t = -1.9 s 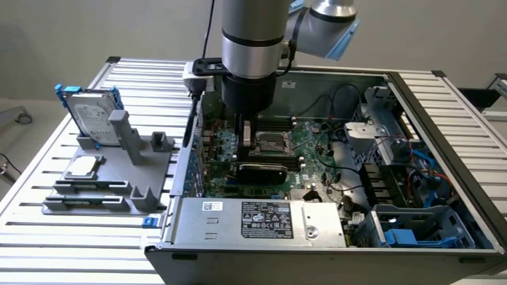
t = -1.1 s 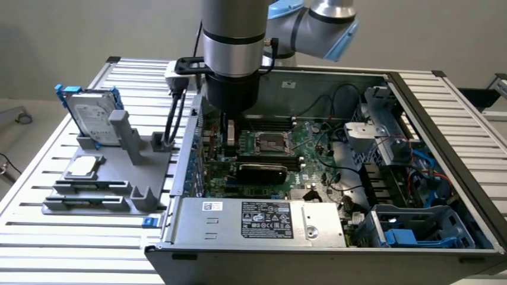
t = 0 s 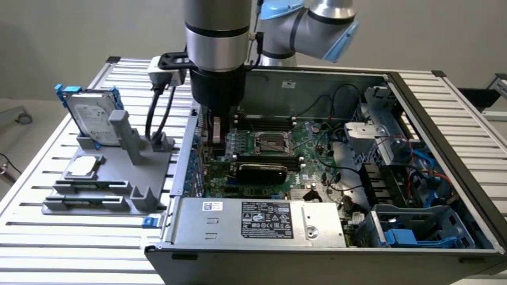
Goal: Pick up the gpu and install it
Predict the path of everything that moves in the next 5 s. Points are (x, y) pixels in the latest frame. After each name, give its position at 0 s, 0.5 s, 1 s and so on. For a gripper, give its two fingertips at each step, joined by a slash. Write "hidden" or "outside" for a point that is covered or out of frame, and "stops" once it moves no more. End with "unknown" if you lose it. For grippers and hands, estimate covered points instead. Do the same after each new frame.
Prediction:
gripper: (220, 153)/(220, 153) (217, 155)/(217, 155) (214, 156)/(214, 156) (212, 155)/(212, 155) (211, 155)/(211, 155) stops

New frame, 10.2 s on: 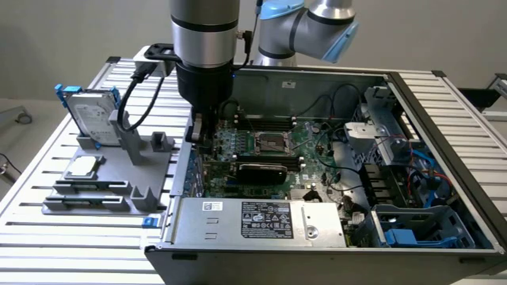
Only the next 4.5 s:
gripper: (207, 151)/(207, 151) (207, 152)/(207, 152) (207, 152)/(207, 152) (207, 152)/(206, 152) (208, 151)/(208, 152) (212, 150)/(212, 151) (219, 149)/(219, 149) (226, 148)/(226, 148) (230, 148)/(230, 148) (232, 148)/(232, 148)

